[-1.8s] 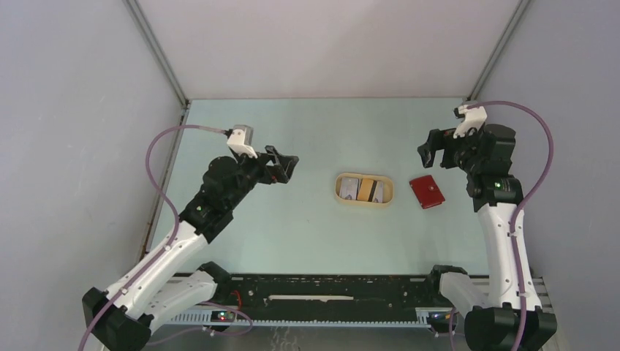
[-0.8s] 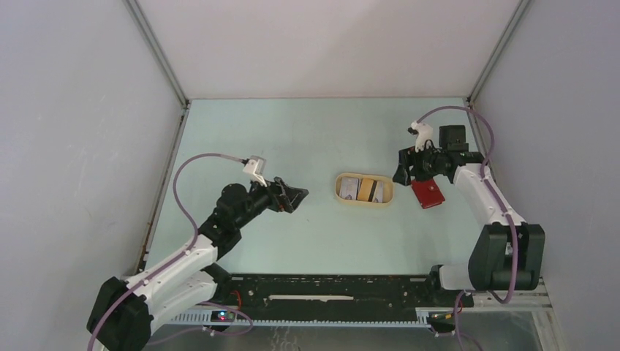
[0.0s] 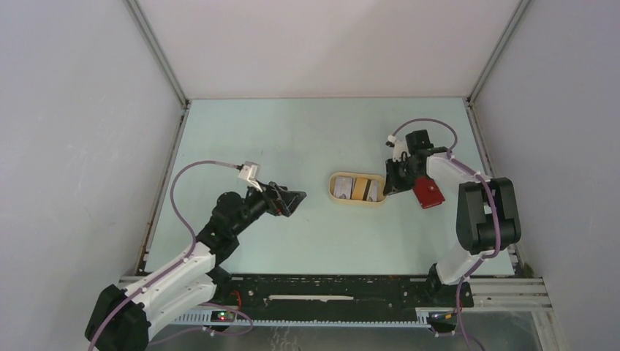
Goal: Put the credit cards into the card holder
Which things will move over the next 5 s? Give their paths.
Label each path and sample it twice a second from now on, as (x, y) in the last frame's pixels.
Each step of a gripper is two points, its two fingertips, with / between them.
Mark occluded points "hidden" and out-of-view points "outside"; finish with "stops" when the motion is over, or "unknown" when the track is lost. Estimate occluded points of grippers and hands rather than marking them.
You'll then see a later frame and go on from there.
beige oval tray of cards: (357, 189) (307, 201) (289, 207) stops
red card holder: (427, 191) (427, 191) (427, 191) (427, 191) (427, 191) (423, 192) (380, 212) (348, 228) stops
robot's left gripper: (288, 188)/(304, 193) (279, 188)/(296, 193) (274, 190)/(291, 194) (278, 193)/(294, 198) (281, 195)/(296, 200) (284, 196)/(297, 202) (290, 204)/(303, 213) (302, 219)/(313, 225) (317, 217)/(325, 218) (327, 220)/(333, 221) (335, 221)/(336, 221)
robot's right gripper: (384, 194)/(386, 193) (334, 191)/(335, 190) (336, 185)/(344, 178) (412, 180)/(426, 175) (423, 189)/(440, 185) (423, 195)/(437, 193) (365, 219)/(370, 212) (358, 221)/(361, 204) (357, 235)/(353, 216) (350, 231)/(347, 218) (348, 222)/(348, 222)

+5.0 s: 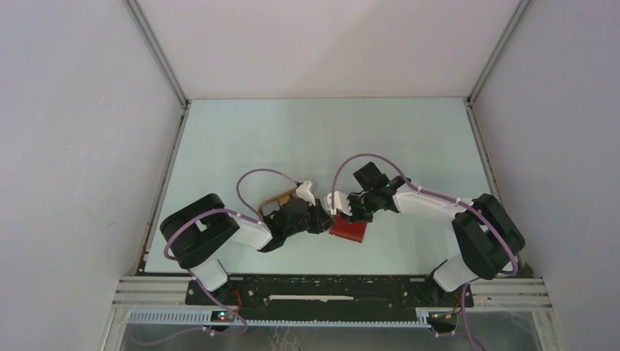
robot's left gripper: (335, 221)/(335, 221) (335, 219)/(335, 219) (333, 219)/(333, 219) (319, 212)/(329, 217) (316, 216)/(324, 220) (327, 224)/(333, 226) (335, 218)/(340, 220) (334, 223)/(339, 225) (335, 229)/(342, 231) stops
robot's right gripper: (348, 221)/(348, 221) (350, 216)/(350, 216) (356, 201)/(356, 201) (357, 201)/(357, 201) (361, 202)/(361, 202) (383, 208)/(383, 208) (390, 191)/(396, 185) (356, 216)/(356, 216) (364, 220)/(364, 220) stops

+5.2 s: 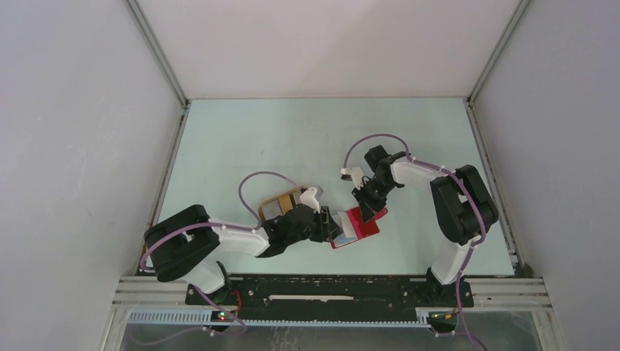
robot's left gripper: (334, 229)/(342, 230) (336, 228)/(344, 229) (344, 225)/(351, 226) (349, 218)/(355, 219) (359, 211)/(365, 212) (346, 214)/(352, 215) (335, 220)/(343, 222) (332, 228)/(340, 229) stops
robot's right gripper: (364, 221)/(364, 221) (364, 221)/(364, 221) (364, 223)/(364, 223) (368, 212)/(370, 210) (370, 201)/(370, 201) (361, 212)/(361, 212) (360, 220)/(360, 220) stops

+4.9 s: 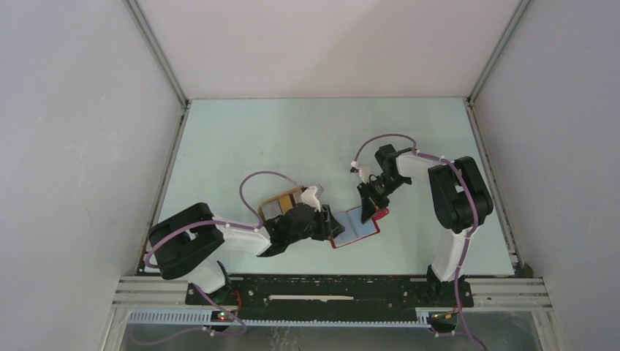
robot's left gripper: (335, 227)/(343, 228) (335, 227)/(343, 228) (339, 225)/(348, 226) (350, 222)/(358, 223) (356, 223)/(364, 224) (375, 220)/(381, 221) (380, 227)/(387, 229) (386, 227)/(392, 229) (387, 223)/(393, 226) (356, 218)/(365, 221) (344, 224)/(354, 227)
robot's right gripper: (362, 221)/(362, 221) (362, 221)/(362, 221) (362, 221)/(362, 221) (362, 222)/(362, 222) (367, 216)/(367, 216) (370, 203)/(371, 203) (368, 209)/(368, 209) (363, 212)/(363, 212) (367, 216)/(367, 216) (371, 214)/(371, 214) (372, 199)/(372, 199)

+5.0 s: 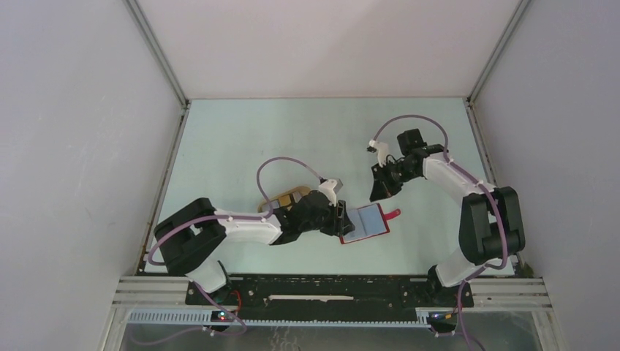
robot's left gripper: (344, 224)/(354, 227) (343, 227)/(352, 229) (344, 226)/(354, 229) (346, 226)/(355, 228) (348, 225)/(357, 227) (354, 224)/(362, 226) (355, 223)/(361, 224) (360, 222)/(366, 223) (366, 217)/(373, 218) stops
robot's right gripper: (371, 200)/(371, 200) (365, 220)/(365, 220) (365, 220)/(365, 220) (365, 221)/(365, 221) (365, 221)/(365, 221) (368, 221)/(368, 221) (369, 221)/(369, 221) (367, 219)/(367, 218) (371, 208)/(373, 207) stops

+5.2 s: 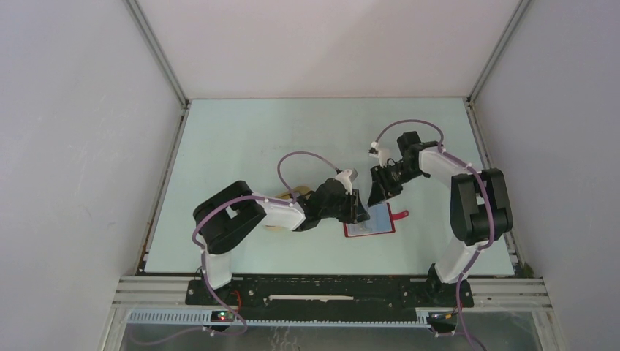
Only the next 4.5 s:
robot's left gripper: (365, 216)/(369, 217) (366, 216)/(369, 217) (366, 216)/(370, 217) (356, 209)/(363, 211) (336, 207)/(341, 210) (314, 200)/(323, 204) (300, 207)/(309, 212) (278, 202)/(296, 205) (281, 200)/(299, 198) (262, 202)/(280, 199)
robot's right gripper: (369, 204)/(373, 203) (364, 199)/(365, 199) (373, 206)/(373, 206) (383, 210)/(383, 210) (378, 206)/(378, 206) (369, 204)/(370, 200) (360, 221)/(360, 220) (351, 202)/(355, 180) (342, 208)/(345, 196) (312, 198)/(317, 188)

